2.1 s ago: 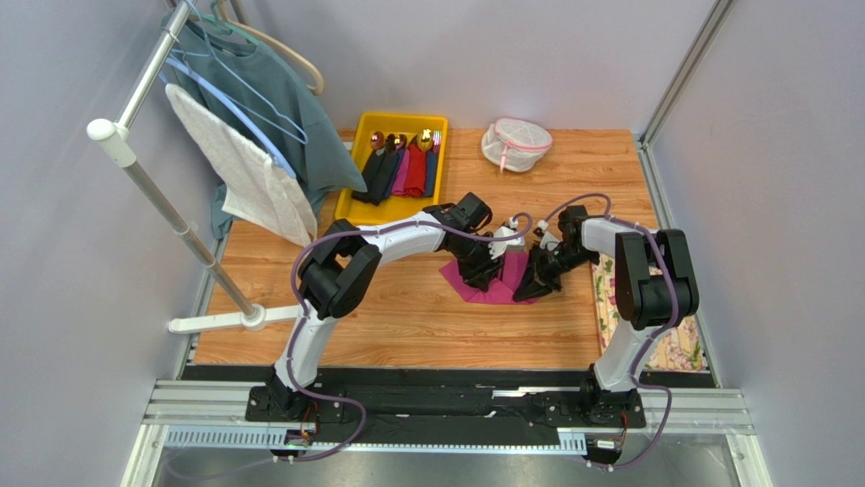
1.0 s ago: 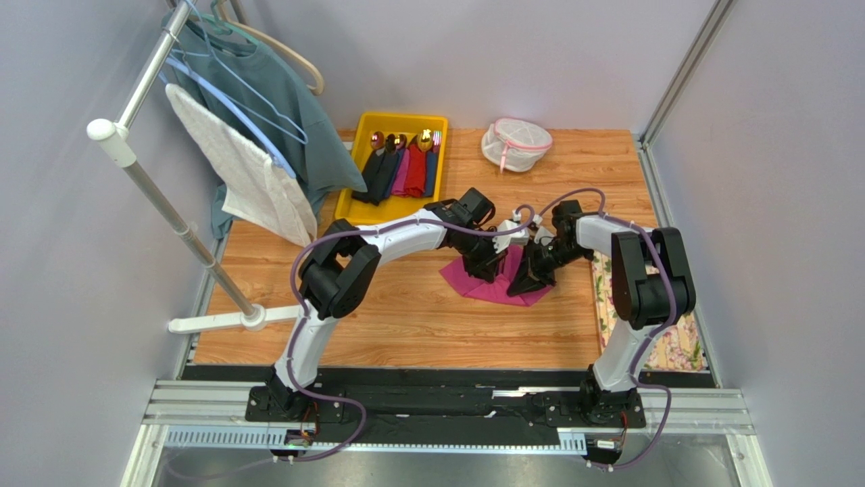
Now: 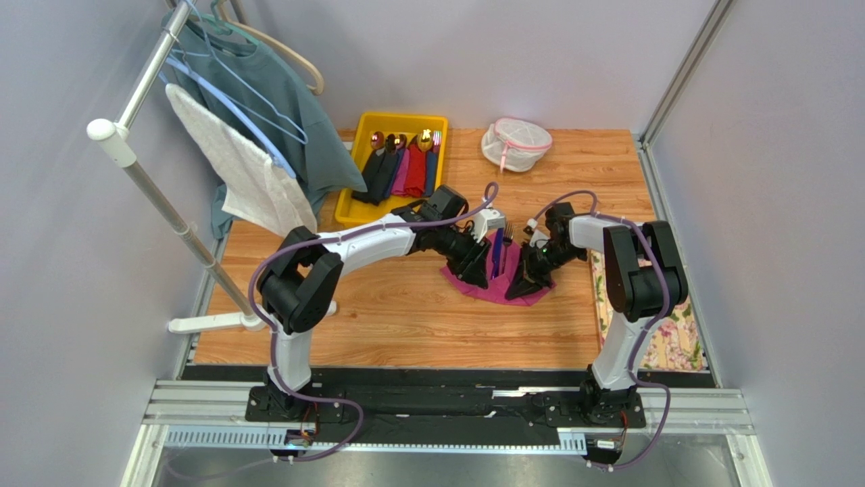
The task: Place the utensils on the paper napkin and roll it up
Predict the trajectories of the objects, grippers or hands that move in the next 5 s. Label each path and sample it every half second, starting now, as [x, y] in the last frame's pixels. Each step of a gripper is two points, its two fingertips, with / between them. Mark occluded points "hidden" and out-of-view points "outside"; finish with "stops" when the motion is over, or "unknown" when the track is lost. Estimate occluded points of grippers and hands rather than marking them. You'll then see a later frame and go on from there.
robot's right gripper: [508, 296]/[508, 296] [508, 296]/[508, 296] [508, 295]/[508, 295] [509, 293]/[509, 293] [505, 273]/[507, 274] [503, 297]/[503, 297] [504, 299]/[504, 299] [509, 300]/[509, 300] [514, 300]/[514, 300] stops

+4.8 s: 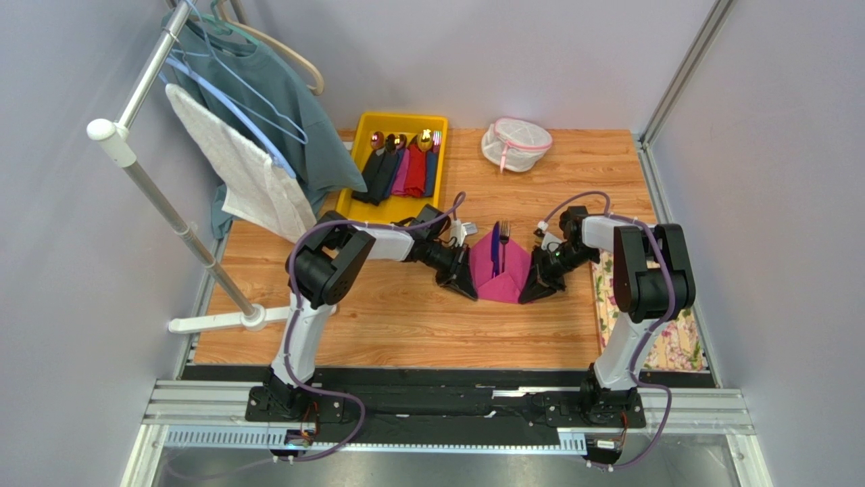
robot's left gripper: [476, 297]/[476, 297] [486, 291]/[487, 291] [505, 283]/[507, 283] stops
robot's right gripper: [521, 300]/[521, 300] [520, 300]/[520, 300] [519, 299]/[519, 299] [515, 291]/[516, 291] [508, 286]/[508, 287] [509, 286]/[510, 287] [519, 270]/[539, 279] [537, 271]/[564, 281] [520, 264]/[540, 278] [511, 254]/[525, 269] [516, 267]/[534, 282]

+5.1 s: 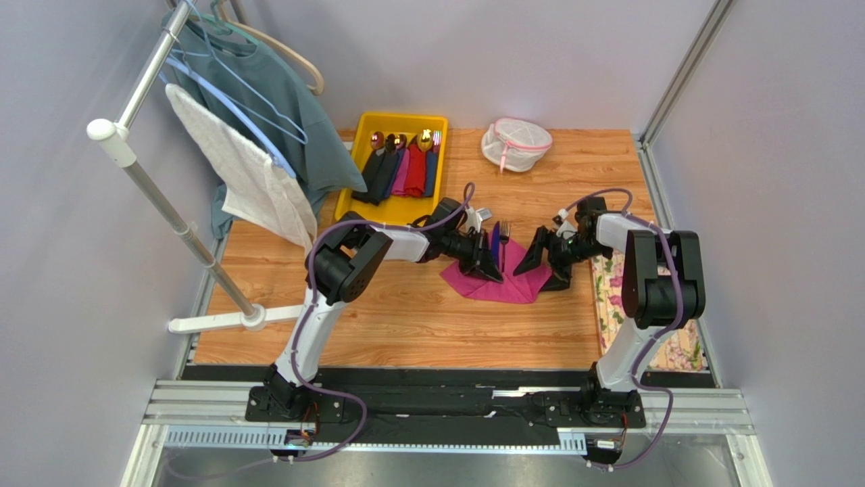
pink paper napkin: [499, 273] [497, 273] [489, 272] [488, 272] stops
robot's left gripper: [503, 280]/[503, 280] [503, 280]/[503, 280] [503, 280]/[503, 280] [503, 280]/[503, 280] [497, 278]/[497, 278] [482, 286]/[482, 286] stops
robot's right gripper: [515, 273]/[532, 289] [520, 275]/[531, 285] [514, 275]/[514, 275] [505, 281]/[505, 281] [508, 282]/[508, 282] [507, 283]/[507, 283] [506, 282]/[506, 282] [504, 278]/[504, 278] [499, 277]/[499, 277] [488, 276]/[488, 276] [486, 279]/[486, 279]

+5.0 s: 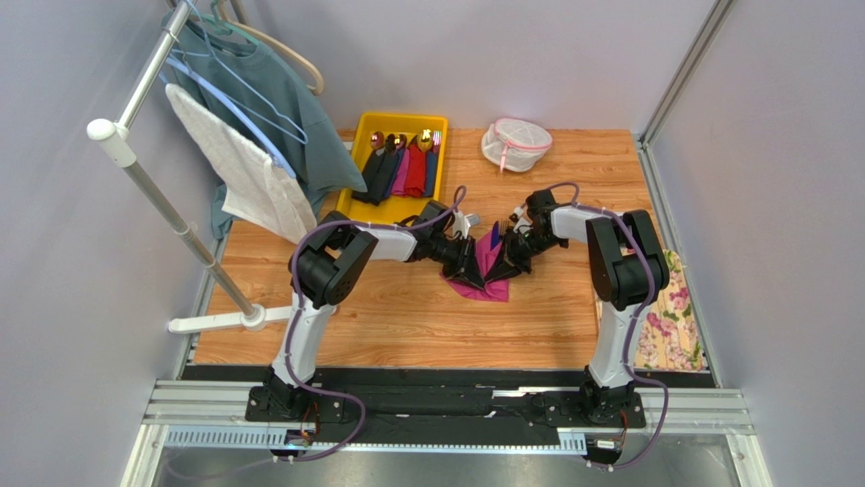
robot's left gripper: [484, 288]/[485, 287] [475, 281]/[477, 280] [467, 264]/[474, 261] [473, 253]/[474, 252] [482, 253]/[482, 253] [481, 260]/[481, 260] [476, 271]/[476, 271] [474, 271]/[474, 271] [474, 271]/[474, 271] [471, 272]/[473, 271] [490, 284]/[493, 284]
robot's right gripper: [486, 279]/[486, 279] [484, 278]/[487, 280] [469, 262]/[489, 279] [473, 267]/[485, 279] [473, 269]/[485, 279] [475, 270]/[485, 279] [477, 273]/[484, 278] [485, 243]/[485, 243] [487, 249]/[487, 249] [486, 257]/[486, 257] [485, 257]/[485, 257]

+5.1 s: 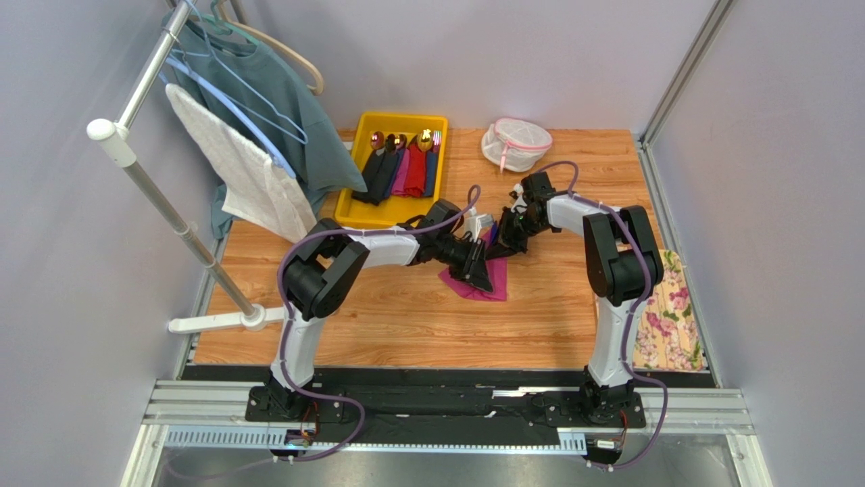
robot's left gripper: [489, 289]/[492, 290] [483, 293]/[483, 293] [483, 293]/[483, 293] [483, 293]/[483, 293] [481, 291]/[481, 291] [480, 290]/[480, 290] [448, 277]/[459, 277] [430, 267]/[447, 264] [456, 268]/[470, 265] [449, 272]/[464, 268] [443, 275]/[453, 272]
robot's right gripper: [485, 257]/[485, 257] [484, 252]/[485, 253] [485, 263]/[486, 264] [485, 275]/[486, 275] [486, 260]/[487, 261] [486, 258]/[486, 258] [484, 259]/[484, 259] [484, 259]/[484, 259] [483, 260]/[483, 260] [479, 268]/[479, 268] [479, 269]/[479, 269]

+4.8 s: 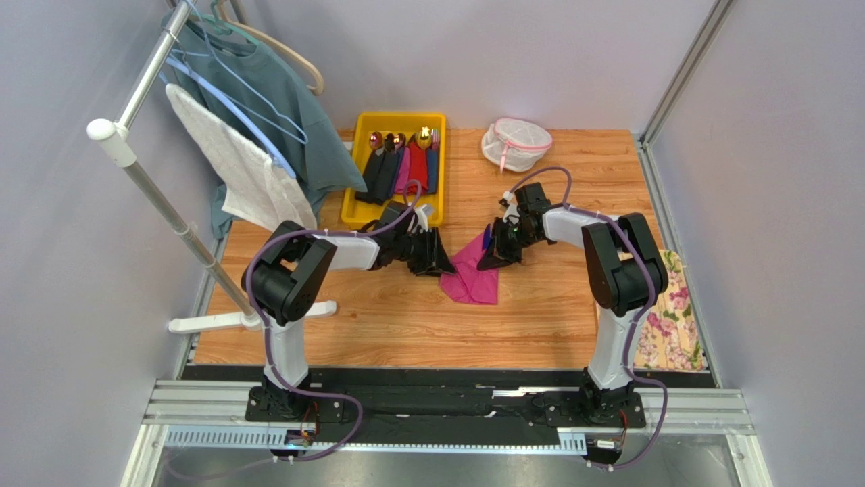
robot's left gripper: [446, 274]/[455, 271] [442, 277]/[448, 275] [454, 275]/[466, 267] [462, 272]/[474, 265] [444, 277]/[454, 271] [453, 274]/[456, 273] [479, 267]/[479, 267] [479, 280]/[480, 280] [471, 280]/[471, 280] stops

